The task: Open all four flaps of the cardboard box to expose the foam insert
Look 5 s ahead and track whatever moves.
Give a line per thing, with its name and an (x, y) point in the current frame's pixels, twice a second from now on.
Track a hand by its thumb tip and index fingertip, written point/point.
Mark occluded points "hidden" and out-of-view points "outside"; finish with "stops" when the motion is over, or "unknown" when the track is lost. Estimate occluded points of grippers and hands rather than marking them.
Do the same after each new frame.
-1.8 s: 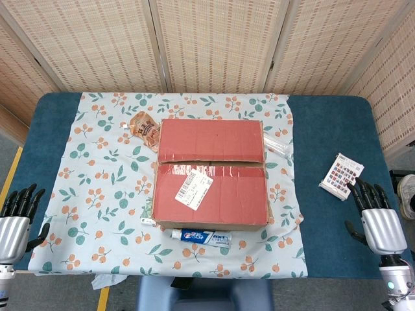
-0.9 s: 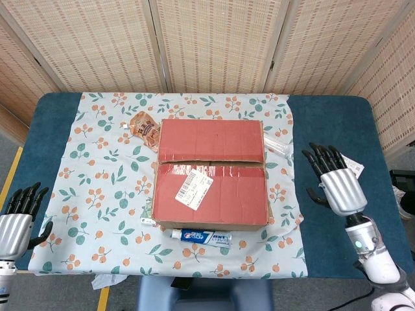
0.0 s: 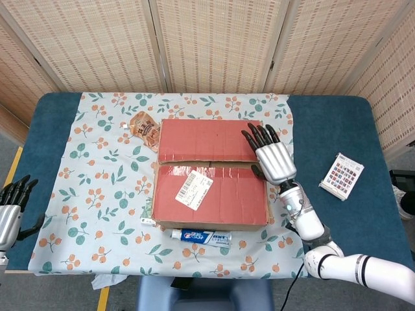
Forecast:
left robot hand: (43, 214)/(37, 180) (42, 213)/(35, 179) (39, 212)/(31, 178) (35, 211)/(27, 177) (37, 212)/(30, 178) (40, 211)/(34, 178) (40, 211)/(34, 178) (40, 211)/(34, 178) (40, 211)/(34, 178) (40, 212)/(35, 178) (44, 212)/(40, 178)
right robot hand: (252, 167)/(243, 131) (249, 143)/(242, 105) (248, 119)/(244, 79) (252, 100)/(251, 60) (262, 135)/(258, 94) (261, 164)/(256, 128) (257, 175)/(248, 144) (255, 179)/(242, 151) (255, 179)/(242, 151) (261, 188)/(244, 156) (270, 215)/(249, 171)

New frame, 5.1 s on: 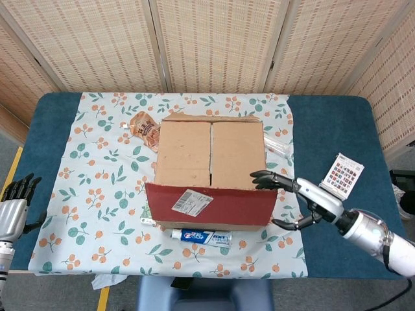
left robot hand: (45, 212)/(41, 178) (47, 211)/(42, 178) (46, 211)/(41, 178) (41, 212)/(36, 178) (35, 212)/(29, 178) (34, 212)/(28, 178) (33, 211)/(27, 178) (34, 211)/(28, 178) (37, 212)/(32, 178) (44, 212)/(40, 178) (50, 210)/(48, 180)
right robot hand: (272, 221)/(250, 174) (272, 242)/(253, 206) (261, 231)/(252, 215) (221, 189)/(230, 180) (199, 183)/(206, 172) (199, 183)/(206, 172) (202, 182)/(209, 171) (212, 176)/(214, 164) (246, 173)/(248, 159) (298, 184)/(310, 173) (328, 197)/(336, 185)

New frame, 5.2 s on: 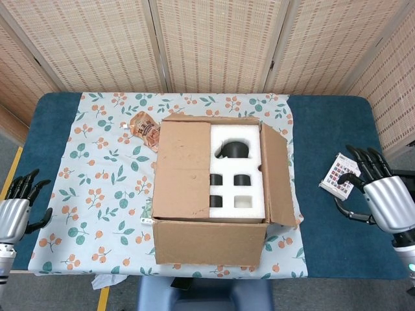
left robot hand: (51, 209)/(50, 181) (82, 213)/(112, 185) (144, 204)/(172, 188) (185, 193)/(208, 181) (202, 190)/(218, 182) (204, 190)/(218, 183) (200, 187)/(216, 179) (195, 183)/(211, 173) (192, 175)/(209, 162) (183, 163)/(200, 148) (165, 146)/(182, 128)
right robot hand: (335, 198)/(339, 183) (353, 202)/(357, 181) (387, 207)/(395, 182) outside outside outside outside outside outside outside outside

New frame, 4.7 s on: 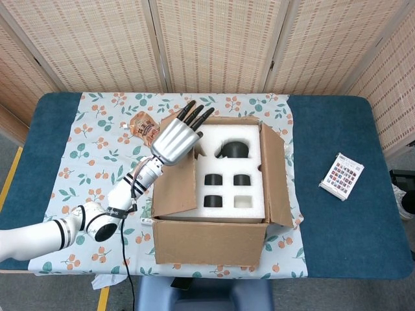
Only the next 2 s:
left robot hand: (178, 157)/(196, 141) (156, 139)/(172, 120) (138, 130)/(151, 115) (117, 124)/(129, 108) (96, 136)/(112, 106)

